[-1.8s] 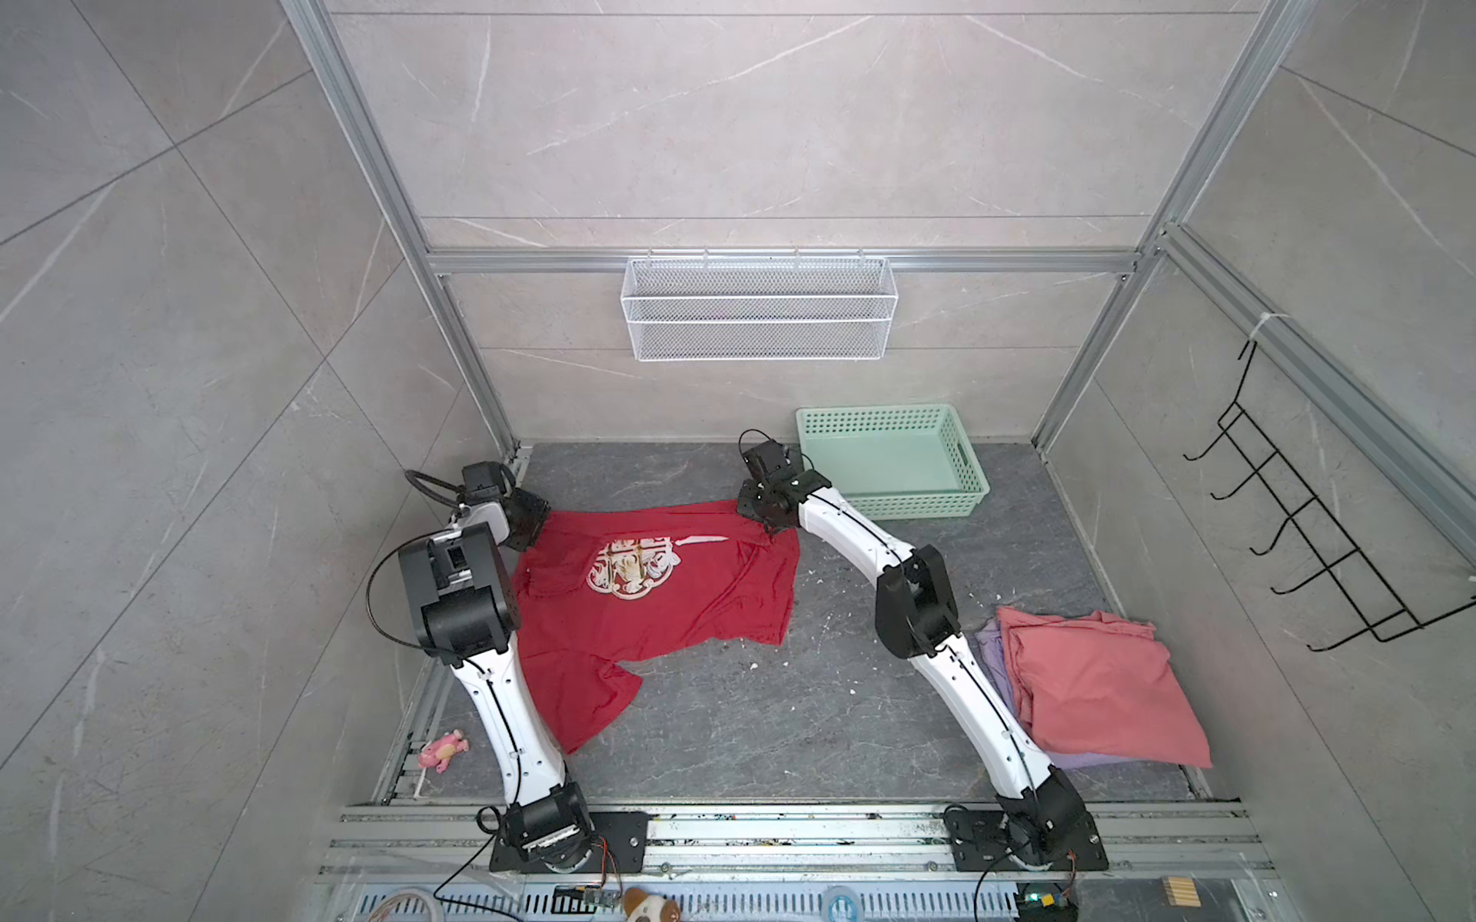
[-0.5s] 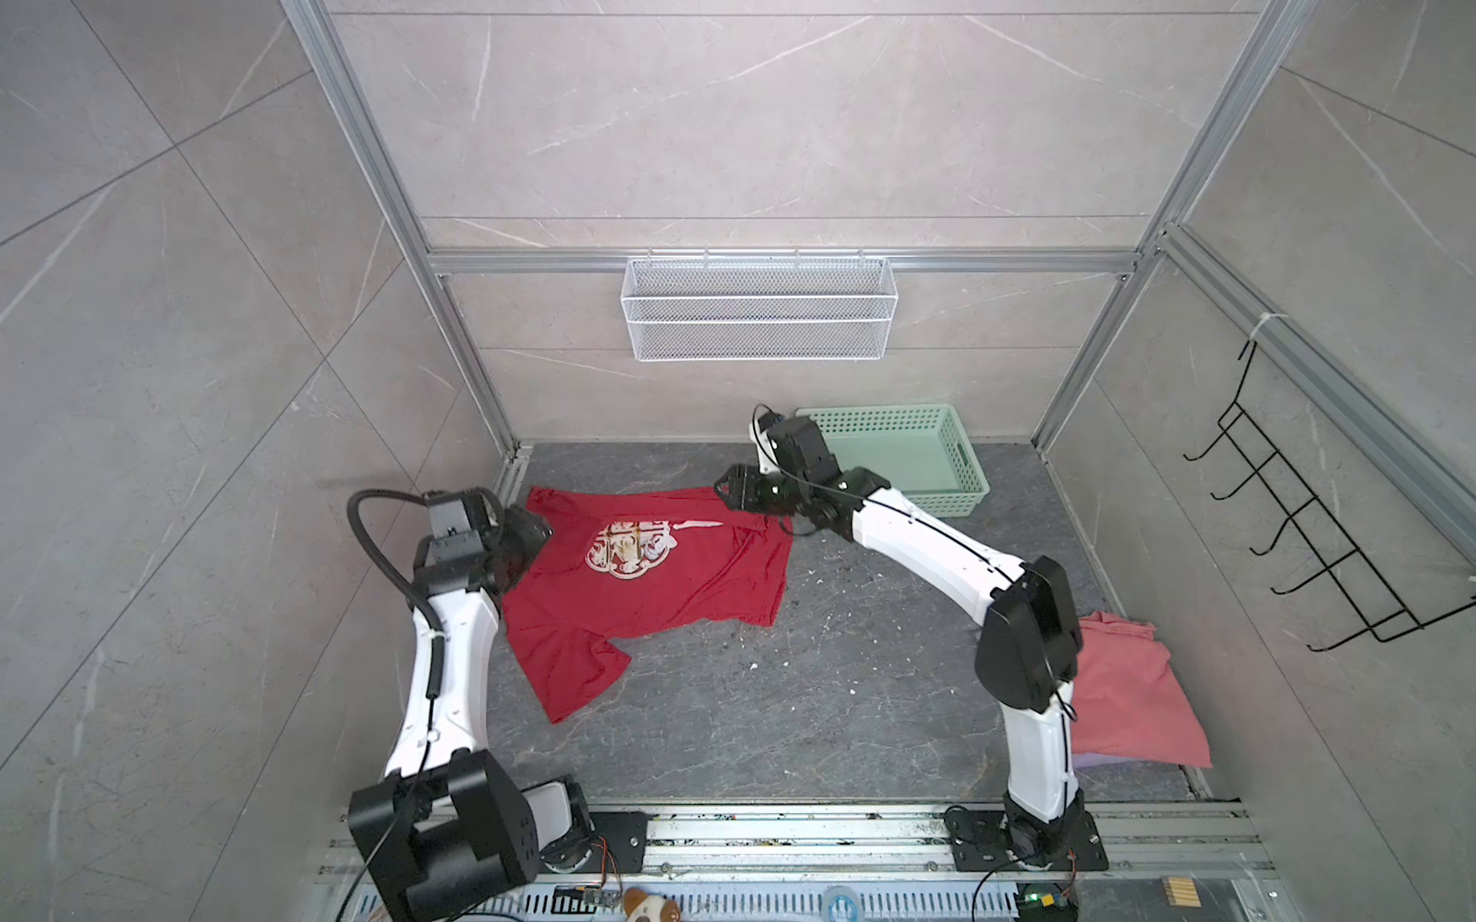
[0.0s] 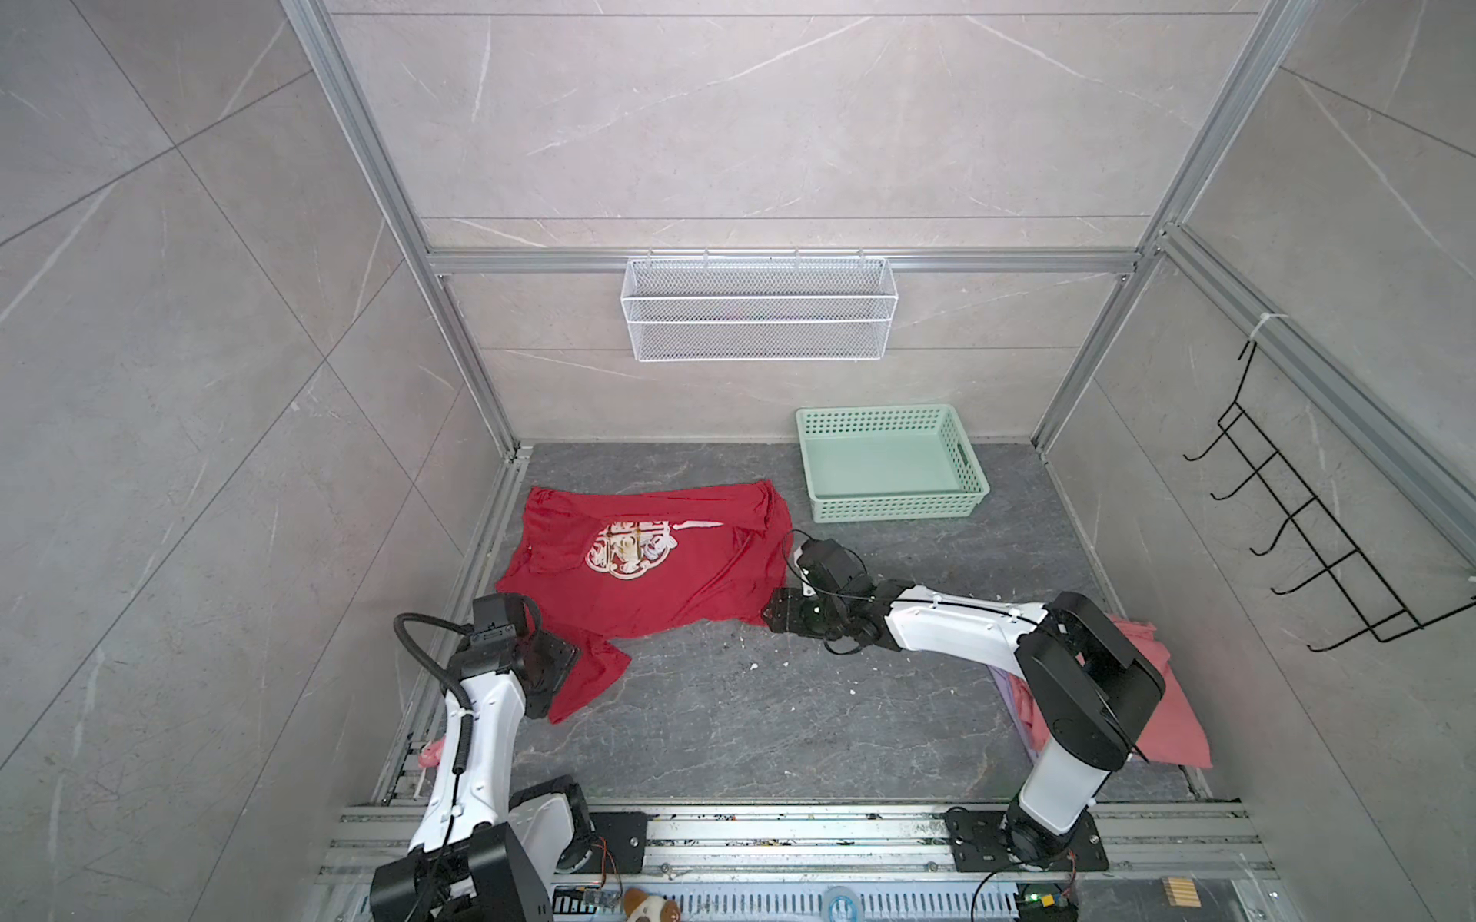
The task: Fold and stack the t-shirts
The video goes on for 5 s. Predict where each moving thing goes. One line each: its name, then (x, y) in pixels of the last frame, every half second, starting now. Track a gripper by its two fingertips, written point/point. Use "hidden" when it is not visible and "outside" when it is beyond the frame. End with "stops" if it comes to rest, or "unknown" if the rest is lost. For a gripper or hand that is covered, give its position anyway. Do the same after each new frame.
red printed t-shirt: (634, 574) (634, 574) (634, 574) (634, 574) (641, 581) (657, 597) (664, 599) (672, 584) stops
robot's left gripper: (551, 690)/(570, 656) (558, 728)/(576, 693) (569, 686)/(571, 682) (569, 693)/(569, 693) (569, 684)/(569, 684) (555, 675)/(555, 675) (548, 660)/(548, 660) (553, 585)/(553, 585) (561, 550)/(561, 550) (573, 532)/(573, 532) (542, 534)/(568, 508)
robot's right gripper: (762, 614)/(796, 619) (752, 611)/(785, 617) (747, 606)/(780, 612) (754, 608)/(787, 615) (749, 609)/(762, 610) (794, 650)/(796, 650) (799, 644)/(801, 644) (800, 589)/(801, 589) (791, 570)/(793, 571) (795, 573)/(797, 573) (790, 568)/(815, 571)

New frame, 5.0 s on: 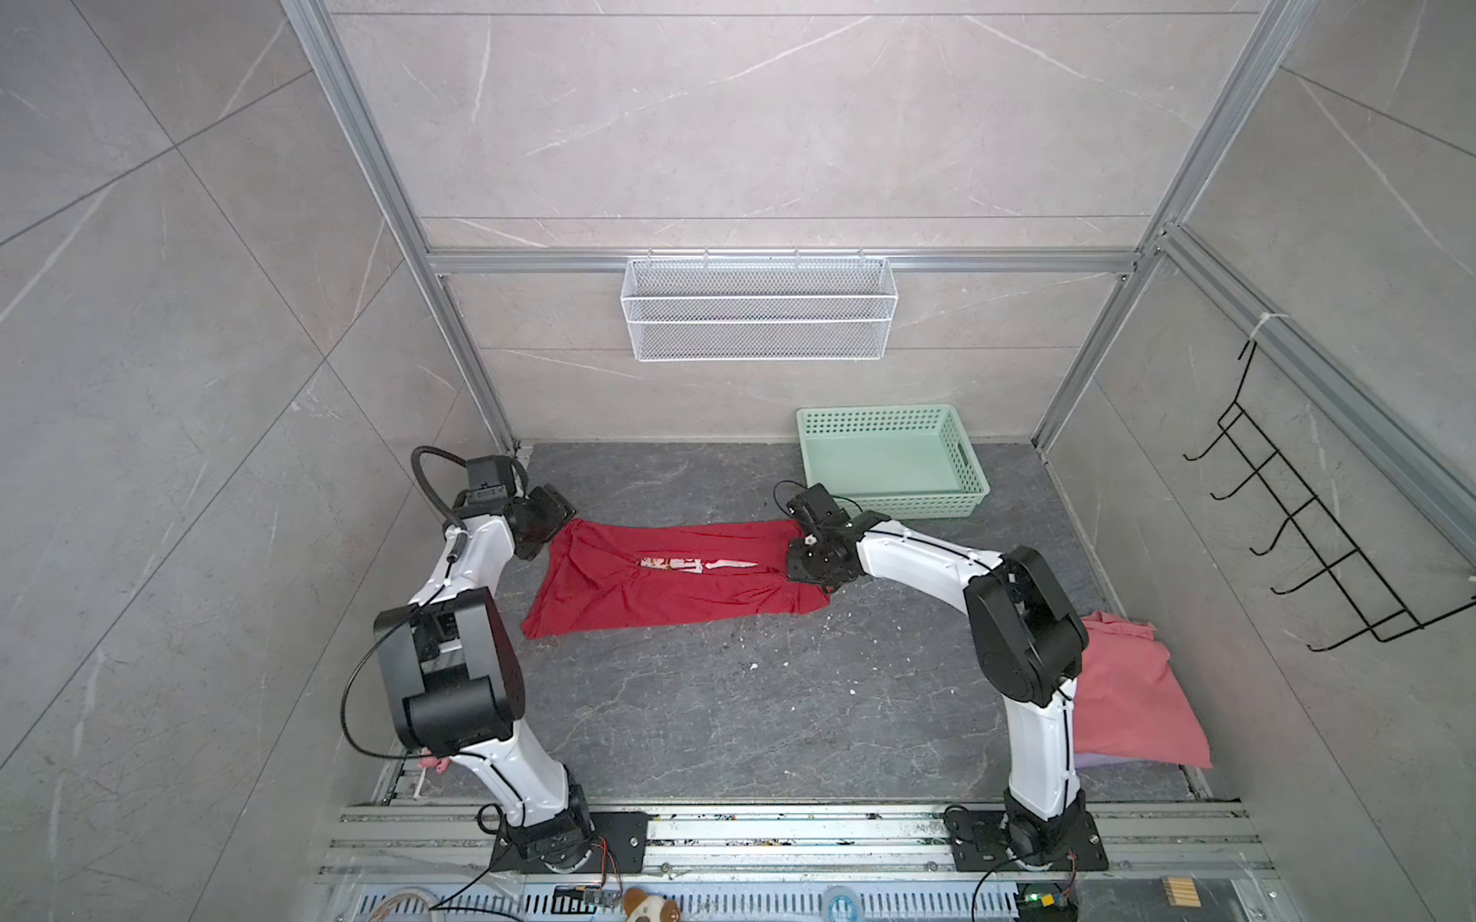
red printed t-shirt: (671, 576) (671, 576) (673, 576) (673, 576) (675, 579) (681, 594) (689, 621) (693, 622) (701, 613) (713, 595) (717, 597)
robot's left gripper: (546, 533)/(571, 507) (535, 641)/(560, 606) (549, 640)/(561, 609) (548, 630)/(551, 622) (544, 624)/(544, 624) (528, 632)/(528, 632) (523, 666)/(534, 642) (579, 607)/(598, 585) (601, 647)/(619, 624) (609, 589)/(624, 568) (648, 523)/(663, 508)
robot's right gripper: (789, 569)/(813, 572) (801, 597)/(836, 604) (790, 609)/(822, 618) (787, 601)/(818, 610) (804, 604)/(807, 604) (841, 618)/(843, 618) (836, 660)/(861, 659) (786, 593)/(815, 591) (778, 601)/(803, 601) (786, 614)/(809, 615) (751, 671)/(774, 668)

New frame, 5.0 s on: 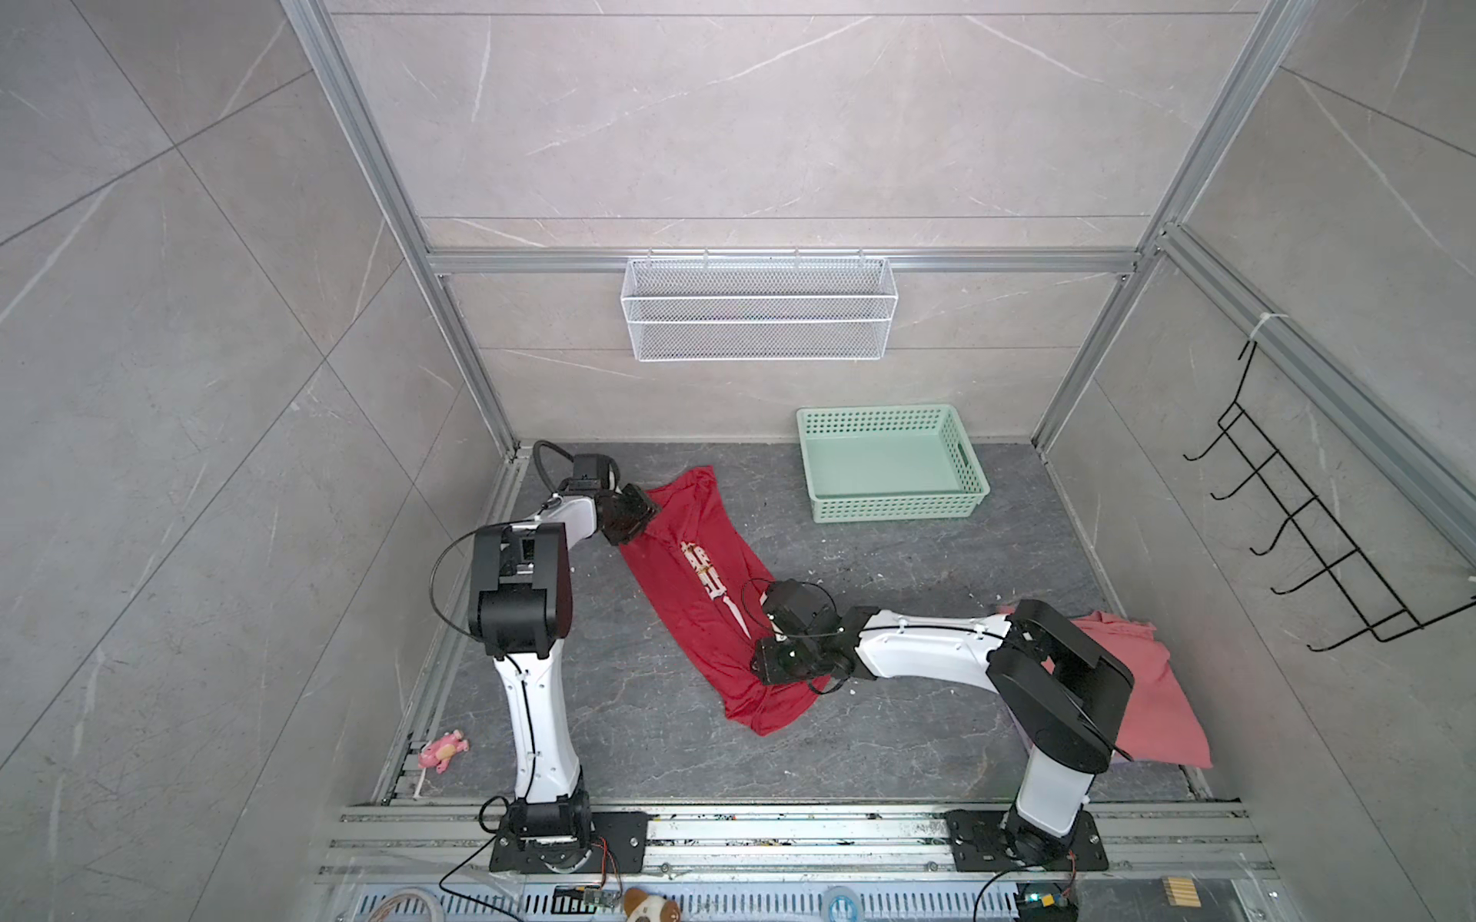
red printed t-shirt: (717, 597) (731, 602) (731, 602) (731, 602) (731, 602) (731, 602) (734, 609) (736, 597) (736, 577) (736, 565) (736, 565)
robot's left gripper: (648, 523)/(663, 508) (703, 498)/(718, 485) (698, 496)/(714, 483) (661, 552)/(689, 529) (663, 703)/(697, 682) (675, 735)/(705, 714) (691, 726)/(691, 726) (698, 699)/(698, 699) (706, 599)/(706, 599) (704, 565)/(704, 565) (675, 546)/(688, 532)
robot's right gripper: (751, 671)/(774, 668) (716, 692)/(741, 689) (737, 690)/(771, 683) (770, 646)/(820, 641) (792, 692)/(831, 693) (781, 693)/(811, 697) (789, 710)/(791, 710) (795, 695)/(797, 695) (779, 610)/(780, 610) (770, 579)/(781, 581) (778, 563)/(798, 566)

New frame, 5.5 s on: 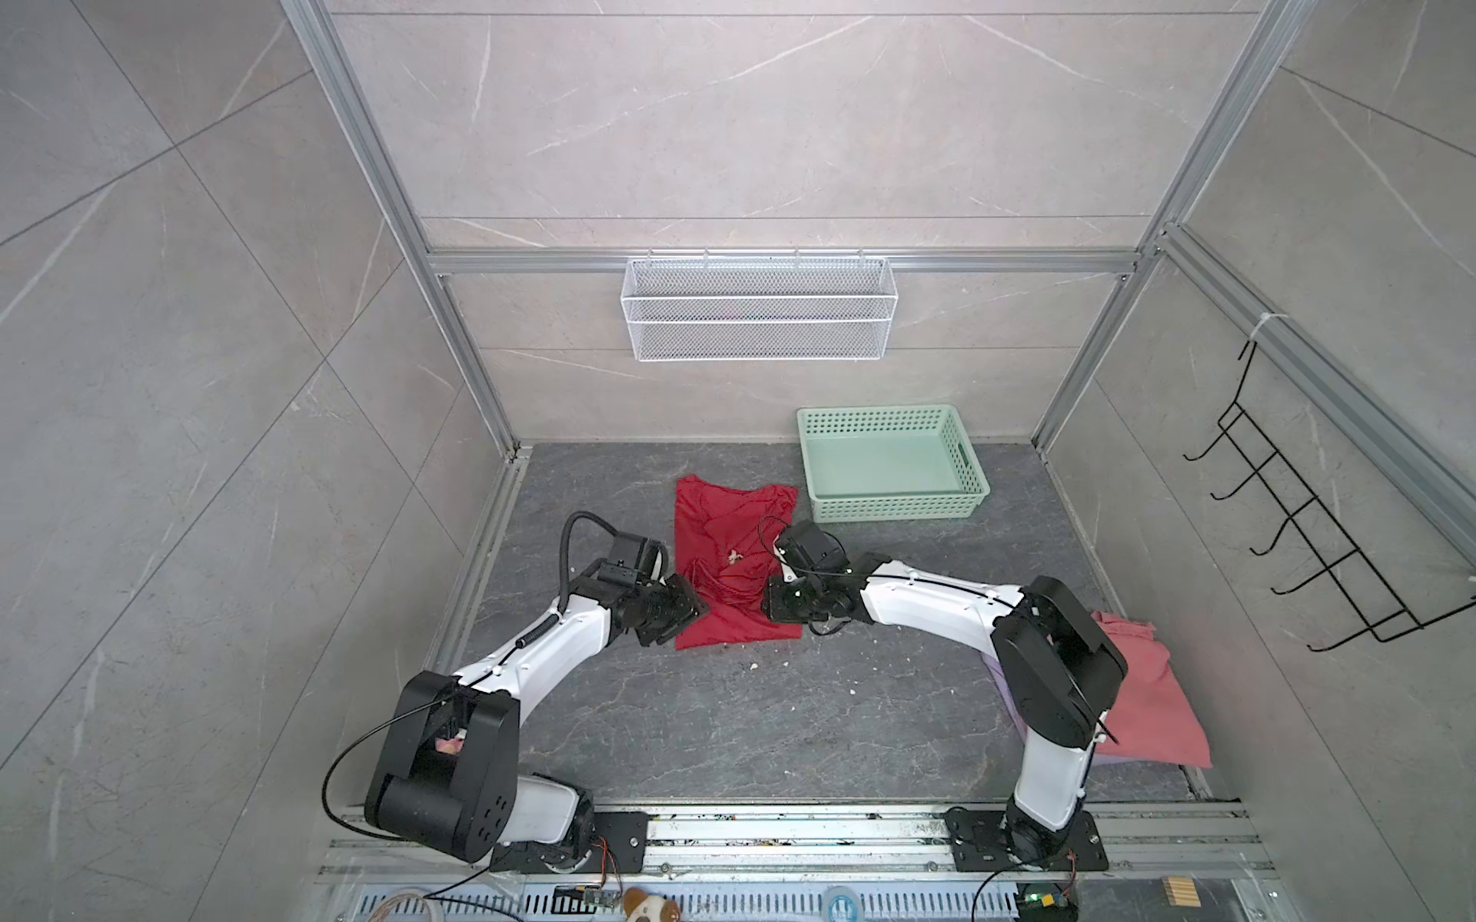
robot's left gripper: (689, 621)/(707, 607) (702, 626)/(718, 612) (700, 645)/(716, 630) (700, 625)/(716, 610) (726, 600)/(743, 586) (734, 598)/(751, 584) (715, 555)/(729, 543) (671, 573)/(699, 553) (657, 667)/(687, 642) (682, 647)/(702, 627) (690, 644)/(690, 644)
robot's right gripper: (761, 608)/(772, 609) (749, 605)/(759, 606) (737, 576)/(747, 577) (754, 553)/(765, 555) (769, 589)/(782, 591) (755, 619)/(767, 621) (756, 621)/(768, 623) (766, 603)/(797, 606) (785, 639)/(817, 649) (770, 626)/(790, 638) (789, 635)/(790, 636)

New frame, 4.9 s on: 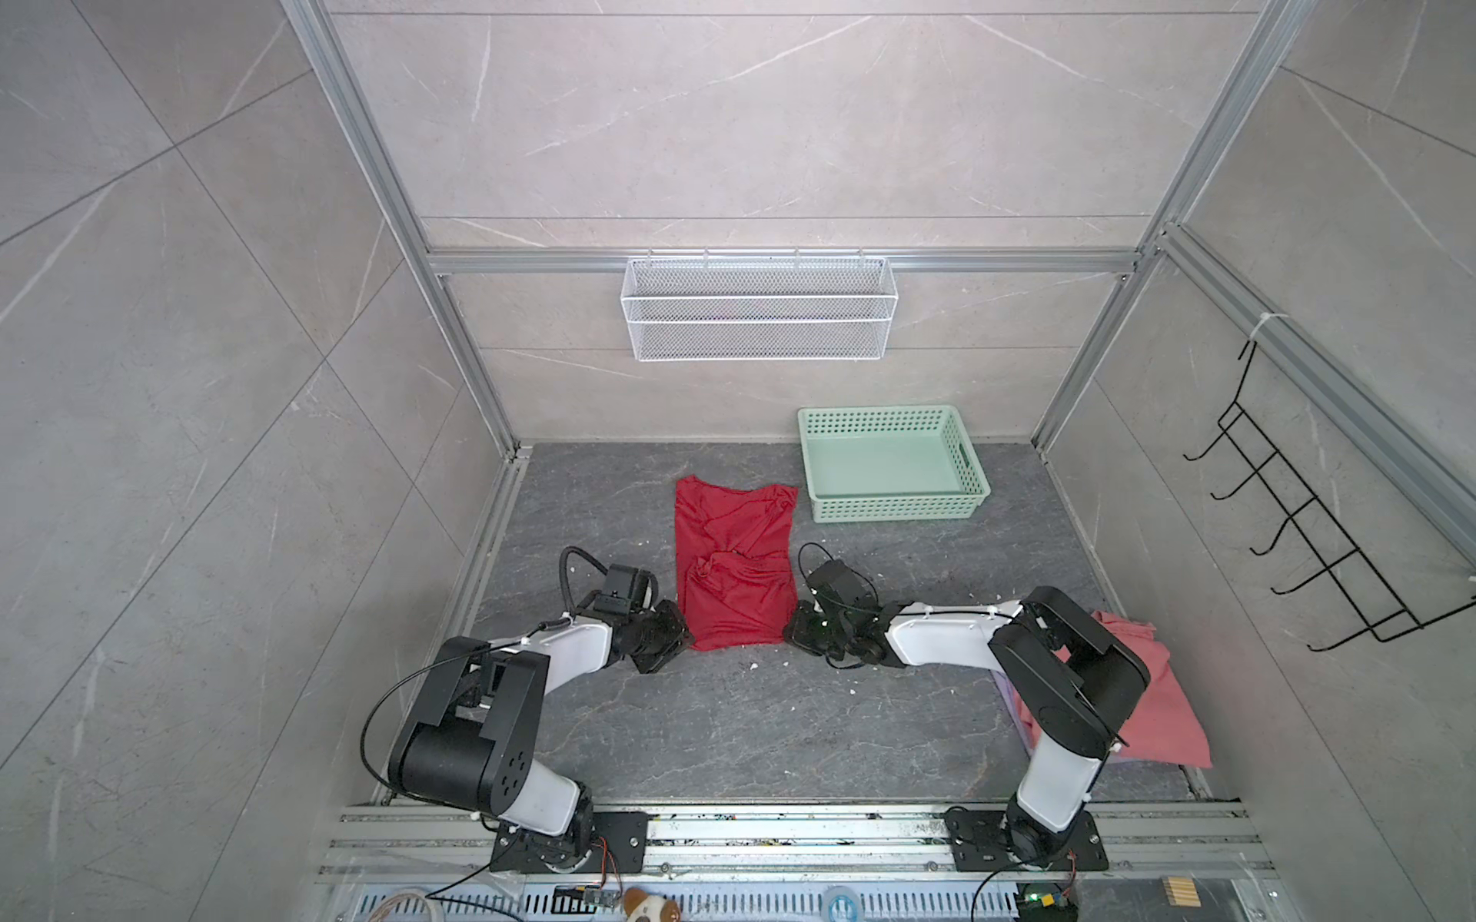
red printed t-shirt: (736, 565) (731, 611) (720, 592) (726, 583) (724, 571) (724, 569) (724, 569) (725, 567) (729, 578) (741, 612) (745, 618)
robot's left gripper: (692, 640)/(692, 640) (673, 683)/(673, 683) (678, 611)/(678, 611) (687, 549)/(687, 549) (676, 538)/(681, 533) (679, 530)/(693, 517) (709, 546)/(723, 533) (692, 541)/(703, 526) (690, 555)/(700, 542) (701, 603)/(714, 589) (680, 603)/(703, 588)
robot's right gripper: (786, 633)/(788, 634) (794, 679)/(796, 679) (768, 611)/(770, 611) (770, 558)/(772, 559) (771, 534)/(794, 541) (754, 536)/(775, 541) (736, 532)/(756, 536) (748, 535)/(767, 539) (753, 541)/(772, 546) (800, 575)/(824, 579) (819, 631)/(852, 646)

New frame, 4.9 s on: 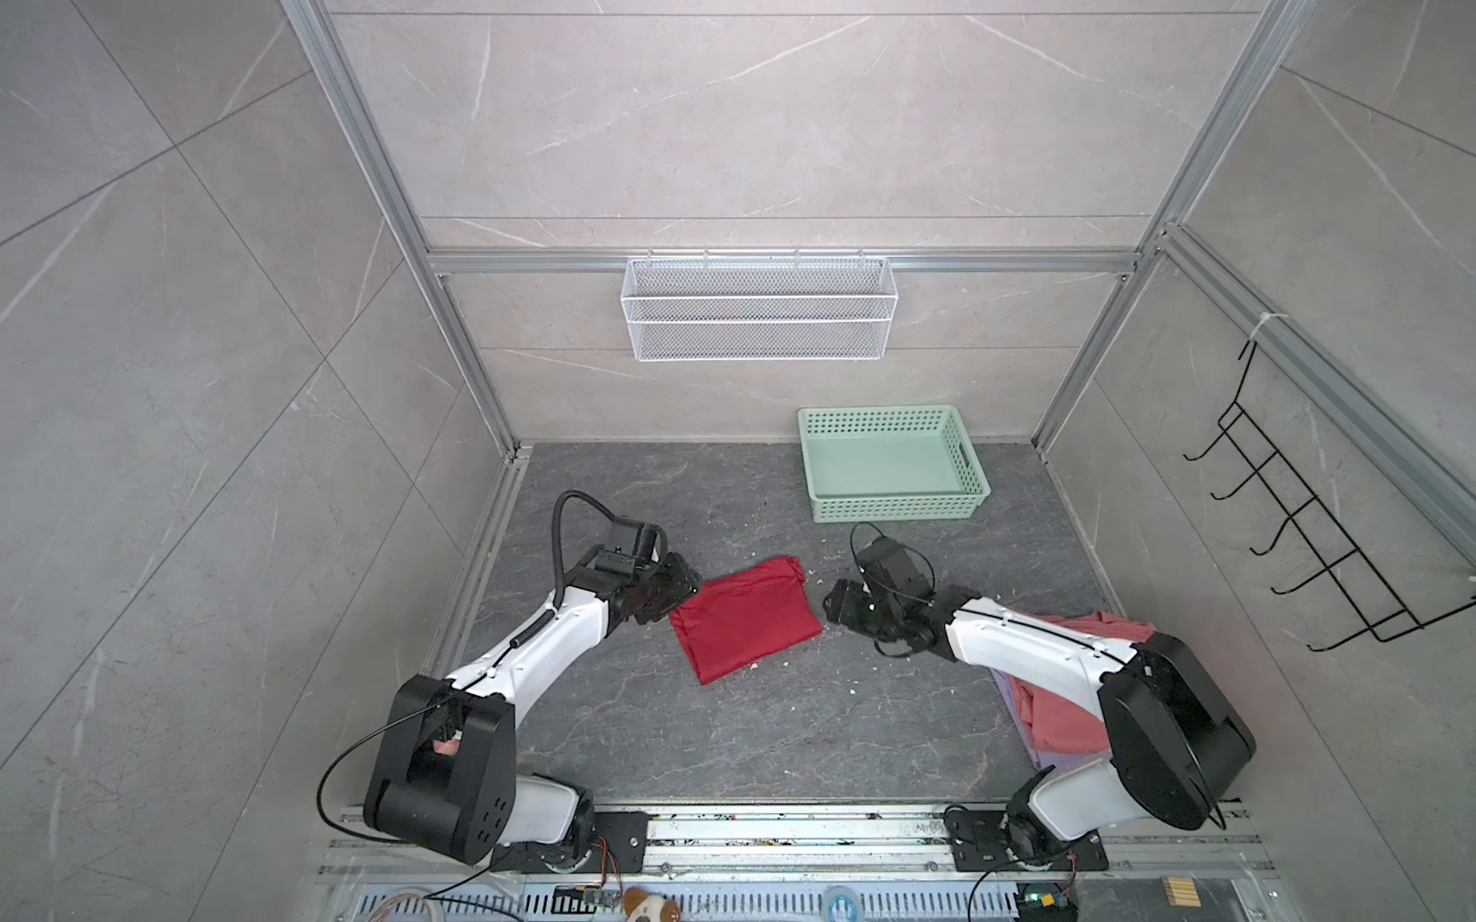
red printed t-shirt: (745, 618) (745, 618) (747, 617) (765, 610) (799, 599) (803, 598) (810, 596) (827, 593) stops
robot's left gripper: (682, 595)/(701, 580) (670, 636)/(700, 618) (697, 655)/(723, 639) (697, 661)/(727, 642) (733, 644)/(761, 616) (768, 644)/(794, 603) (785, 631)/(803, 595) (804, 601)/(805, 600) (822, 592)/(822, 591) (814, 611)/(815, 610) (812, 616)/(813, 615)
robot's right gripper: (823, 604)/(853, 615) (771, 645)/(806, 666) (757, 628)/(774, 645) (799, 632)/(802, 634) (829, 617)/(832, 619) (833, 605)/(835, 607) (834, 604)/(836, 606) (841, 609)/(858, 629) (827, 615)/(850, 660) (828, 598)/(838, 639) (839, 606)/(841, 612)

